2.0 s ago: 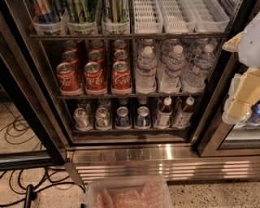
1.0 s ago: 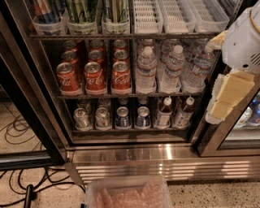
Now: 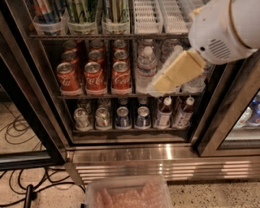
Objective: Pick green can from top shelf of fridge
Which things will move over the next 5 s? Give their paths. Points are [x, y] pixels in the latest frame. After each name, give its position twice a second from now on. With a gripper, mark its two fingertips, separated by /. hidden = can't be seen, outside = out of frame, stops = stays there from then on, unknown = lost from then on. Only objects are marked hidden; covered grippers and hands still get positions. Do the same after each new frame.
robot gripper: [149, 92]/[189, 15] [138, 90]/[185, 9] [126, 87]/[181, 3] [117, 88]/[177, 3] [112, 87]/[172, 5] [113, 83]/[173, 23] [115, 80]/[173, 40] [111, 76]/[172, 37] [103, 70]/[167, 36] [90, 53]/[160, 22] [86, 48]/[157, 17]

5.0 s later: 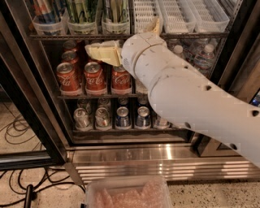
robot gripper: [86, 48]/[157, 17] [87, 39]/[154, 13] [88, 31]/[147, 9] [89, 27]/[144, 6] [90, 24]/[140, 4] [90, 21]/[136, 3] [88, 17]/[134, 0] [93, 12]/[135, 0] [99, 6]/[129, 0] stops

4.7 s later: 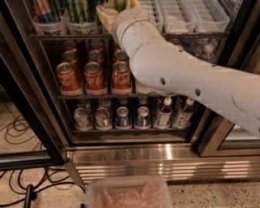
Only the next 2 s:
robot gripper: [98, 6]/[128, 0] [99, 6]/[129, 0] [96, 3]/[129, 0] [92, 0]/[129, 0] [89, 0]/[132, 0]

